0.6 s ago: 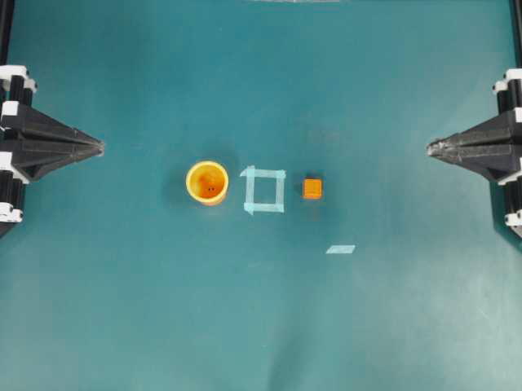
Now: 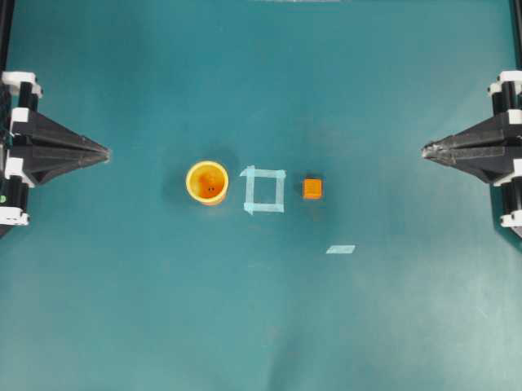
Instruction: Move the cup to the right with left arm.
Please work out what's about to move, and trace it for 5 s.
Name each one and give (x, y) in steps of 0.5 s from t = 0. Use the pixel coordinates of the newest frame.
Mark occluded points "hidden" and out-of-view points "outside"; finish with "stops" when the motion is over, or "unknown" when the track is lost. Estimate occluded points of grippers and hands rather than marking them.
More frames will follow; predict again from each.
orange cup: (207, 182) (207, 182) (207, 182) (207, 182) (207, 182) (208, 182) (213, 185) (217, 187) (219, 187) (221, 183) (227, 177)
robot's left gripper: (86, 150) (97, 158) (111, 166) (147, 180) (171, 183) (180, 178) (201, 185) (213, 187) (220, 189) (224, 187) (225, 179)

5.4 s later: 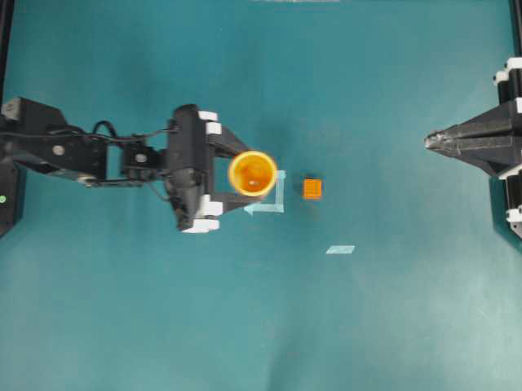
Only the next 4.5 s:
orange cup: (252, 173) (308, 171) (362, 169) (401, 169) (423, 168) (439, 166) (445, 167) stops
robot's left gripper: (253, 176) (309, 173) (363, 173) (404, 174) (426, 169) (443, 169) (447, 168) (447, 173) stops

